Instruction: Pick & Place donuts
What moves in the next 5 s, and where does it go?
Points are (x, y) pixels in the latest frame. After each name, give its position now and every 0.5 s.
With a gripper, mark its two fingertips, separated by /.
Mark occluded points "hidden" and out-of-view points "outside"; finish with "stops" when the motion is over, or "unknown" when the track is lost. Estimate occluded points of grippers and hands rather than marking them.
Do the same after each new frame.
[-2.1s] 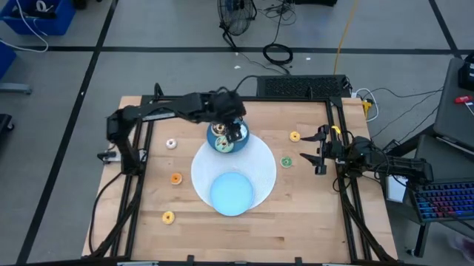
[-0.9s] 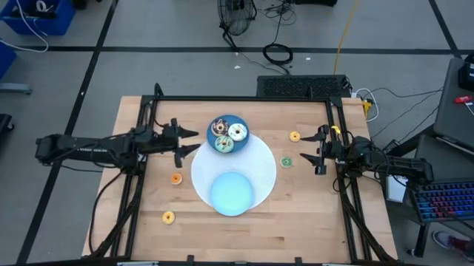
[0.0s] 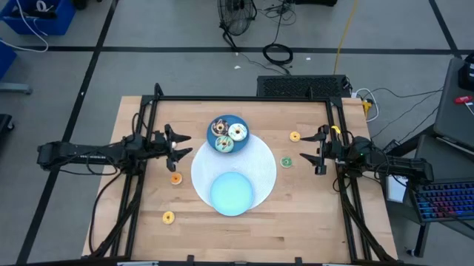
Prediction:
robot's right gripper: (298, 153)/(299, 141) (298, 153)/(299, 141) (298, 153)/(299, 141) (301, 153)/(300, 141) (298, 141)/(300, 133) (290, 135)/(298, 128) (294, 137)/(301, 129) (291, 140)/(300, 130) (290, 142)/(299, 133) stops

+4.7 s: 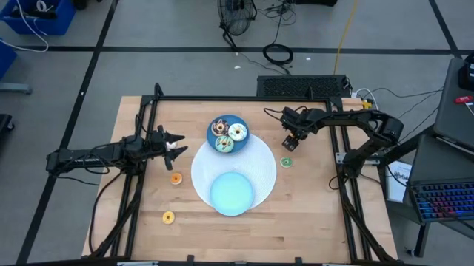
small yellow donut: hidden hidden hidden hidden (259, 143) (248, 150) (241, 163) (236, 178) (232, 185) (235, 185) (241, 184)
robot's right gripper: (291, 140)/(297, 134) (291, 139)/(296, 134) (275, 144)/(279, 139) (268, 146)/(271, 140) (256, 147)/(257, 140) (245, 152)/(244, 143) (240, 166)/(238, 156) (236, 183)/(233, 173) (227, 189)/(226, 180) (236, 187)/(235, 178) (240, 187)/(239, 179)

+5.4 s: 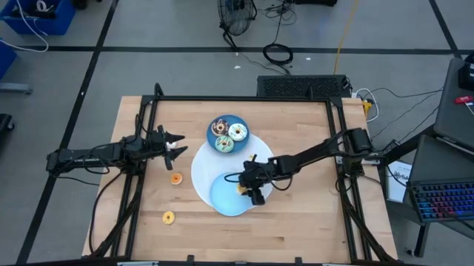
robot's right gripper: (239, 193)/(238, 185) (239, 194)/(237, 185) (239, 190)/(237, 175) (272, 169)/(274, 156) (288, 163)/(291, 151) (287, 168)/(290, 156) (283, 166)/(287, 155) (284, 167)/(287, 155) (283, 164)/(287, 153) (282, 161)/(284, 154) (263, 165)/(265, 159)

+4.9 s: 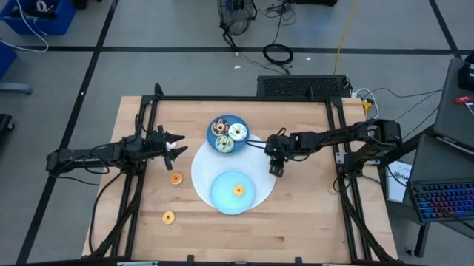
robot's right gripper: (268, 162)/(271, 156) (244, 171)/(244, 164) (236, 178)/(235, 170) (235, 187)/(234, 180) (235, 186)/(233, 175) (234, 184)/(233, 170) (249, 176)/(248, 162) (272, 170)/(271, 156) (301, 168)/(300, 154) (309, 155)/(309, 141) (300, 149)/(302, 132)

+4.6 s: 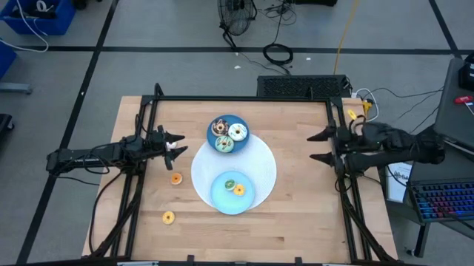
robot's left gripper: (186, 137)/(189, 146) (186, 137)/(189, 146) (186, 137)/(189, 146) (186, 137)/(189, 146) (186, 137)/(189, 146) (186, 137)/(189, 146) (186, 135)/(189, 144) (174, 139)/(181, 142) (163, 140)/(173, 142) (171, 141)/(180, 143) (170, 142)/(179, 145)
robot's right gripper: (309, 153)/(308, 139) (298, 150)/(302, 134) (317, 124)/(324, 114) (298, 142)/(303, 130) (296, 172)/(293, 158) stops

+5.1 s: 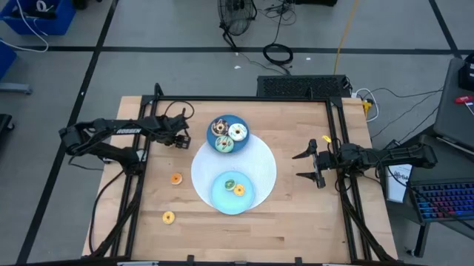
small pale pink donut: (171, 144) hidden hidden hidden hidden hidden hidden (224, 185) stops
robot's left gripper: (169, 143)/(178, 145) (170, 145)/(176, 147) (188, 145)/(188, 146) (222, 167)/(222, 167) (228, 183)/(228, 184) (230, 177)/(229, 188) (198, 173)/(203, 183) (174, 176)/(181, 185) (168, 174)/(176, 181) (169, 174)/(177, 180) (175, 172)/(183, 179)

